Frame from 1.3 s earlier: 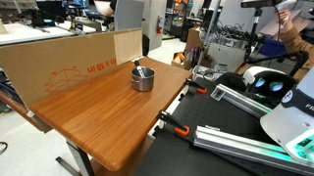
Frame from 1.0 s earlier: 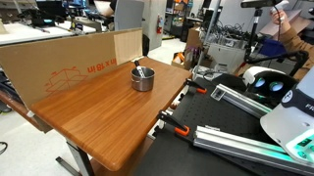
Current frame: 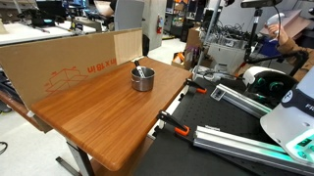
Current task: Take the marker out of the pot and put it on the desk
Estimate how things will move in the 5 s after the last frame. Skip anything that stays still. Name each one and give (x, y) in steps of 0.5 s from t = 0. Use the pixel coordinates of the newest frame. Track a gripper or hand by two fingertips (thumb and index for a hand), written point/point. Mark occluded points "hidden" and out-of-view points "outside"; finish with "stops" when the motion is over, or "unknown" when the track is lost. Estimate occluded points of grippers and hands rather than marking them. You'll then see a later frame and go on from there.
black and white marker: (141, 73) (141, 73) (141, 73) (141, 73) (141, 73) (140, 73) (140, 73) (138, 74) (137, 74) (143, 62) (143, 54)
human hand: (276, 26)/(268, 27) (271, 40)/(263, 41) (267, 48)/(260, 50) (266, 53)/(259, 55) (265, 57)/(258, 60) (265, 59)/(257, 61) (265, 61)/(257, 63) (264, 61)/(257, 63) (267, 50)/(259, 52) (268, 38)/(260, 39) (266, 34)/(258, 36)
gripper: (197, 20)/(192, 13) (182, 38)/(171, 36) (166, 49)/(151, 48) (156, 56)/(138, 57) (152, 62)/(134, 65) (147, 66)/(129, 70) (142, 67)/(132, 70) (136, 69)/(132, 69) (136, 68)/(133, 69) (141, 54)/(137, 55) (143, 39)/(139, 39)

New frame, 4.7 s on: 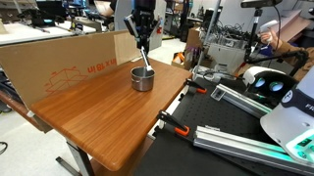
black and white marker: (145, 58) (141, 53) (136, 68) (126, 80) (119, 91) (119, 104) (123, 107) (127, 104) (131, 102) (126, 105) (125, 106)
human hand: (268, 34)/(260, 35) (265, 35)/(256, 37) (259, 46)/(252, 49) (257, 57)/(250, 58) (260, 63)/(253, 66) (261, 66)/(254, 69) outside outside outside (267, 53)/(259, 56) (271, 38)/(262, 40)
gripper: (144, 48)/(140, 48) (140, 41)/(135, 41) (132, 56)/(128, 56) (122, 69)/(117, 70) (115, 81)/(110, 82) (115, 94)/(111, 96) (118, 98)/(114, 101) (126, 94)/(111, 104) (125, 89)/(105, 101) (121, 85)/(100, 97) (116, 66)/(91, 75)

